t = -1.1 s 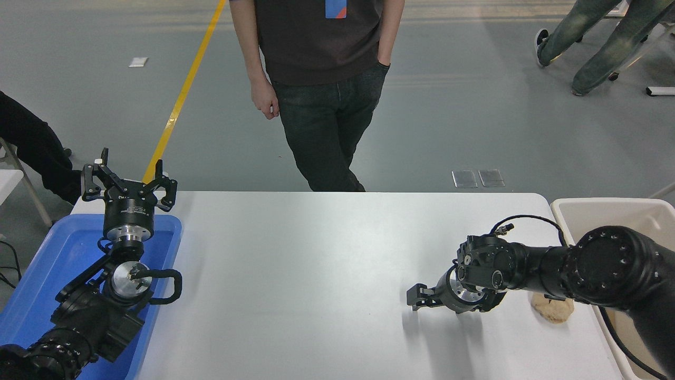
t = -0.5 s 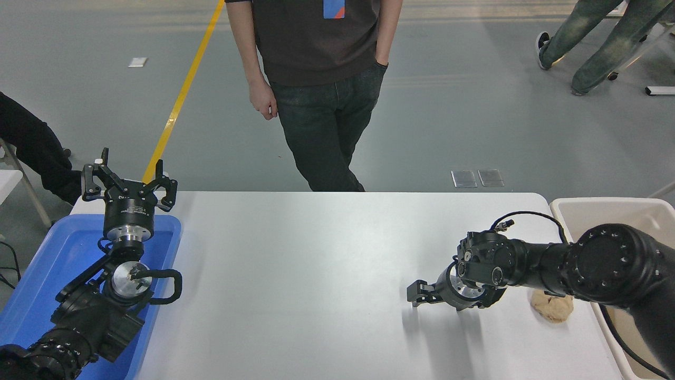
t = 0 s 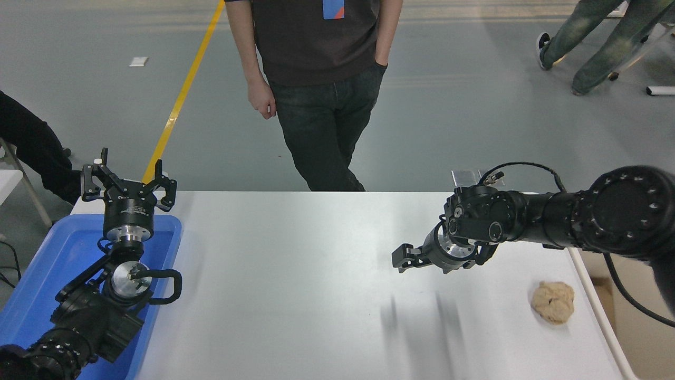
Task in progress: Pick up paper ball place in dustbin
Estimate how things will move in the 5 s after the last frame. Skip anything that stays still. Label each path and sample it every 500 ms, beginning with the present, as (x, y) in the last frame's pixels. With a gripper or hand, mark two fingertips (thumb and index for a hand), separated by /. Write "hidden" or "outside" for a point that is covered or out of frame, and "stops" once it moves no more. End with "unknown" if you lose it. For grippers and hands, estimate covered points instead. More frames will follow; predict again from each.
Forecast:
crumpled brown paper ball: (553, 301) (553, 301) (553, 301) (553, 301) (553, 301) (553, 301) (553, 301) (552, 300) (556, 289) (581, 243) (592, 203)
human hand on the left: (274, 114)/(268, 118) (270, 114)/(264, 119) (253, 111)/(247, 114) (232, 121)/(226, 125) (214, 142)/(208, 148) (258, 137)/(251, 142) (297, 124)/(290, 128) (314, 118)/(307, 123) (310, 129)/(303, 134) (306, 161)/(297, 165) (271, 169)/(262, 173)
robot's right gripper: (406, 261)/(447, 262) (459, 202)/(509, 205) (497, 196)/(555, 197) (558, 212)/(621, 210) (607, 238)/(670, 238) (580, 262)/(633, 267) (538, 282)/(584, 291) (536, 297)/(566, 302) (553, 294)/(553, 294) (578, 246)/(578, 246) (593, 202)/(593, 202)

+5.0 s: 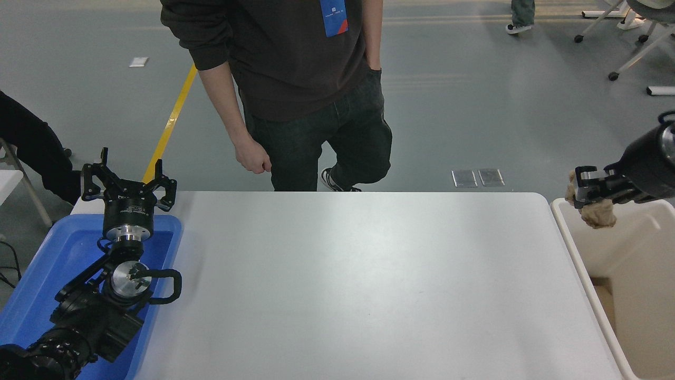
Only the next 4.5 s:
crumpled brown paper ball: (593, 202) (636, 190) (673, 179) hidden (658, 283) (645, 292) (642, 289) hidden hidden hidden
human hand on the left: (270, 169)/(262, 173) (291, 171)/(283, 176) (330, 155)/(322, 160) (333, 128)/(326, 134) (260, 127)/(253, 132) (226, 129)/(220, 132) (268, 125)/(260, 134) (265, 121)/(255, 143) (260, 118)/(255, 142) (262, 120)/(263, 132)
robot's right gripper: (594, 202)/(594, 202) (635, 189)/(635, 189) outside outside (655, 291)/(655, 291) (619, 282)/(668, 305) (629, 261)/outside (603, 216)/(653, 232) (544, 220)/(593, 232) (497, 242)/(548, 248)

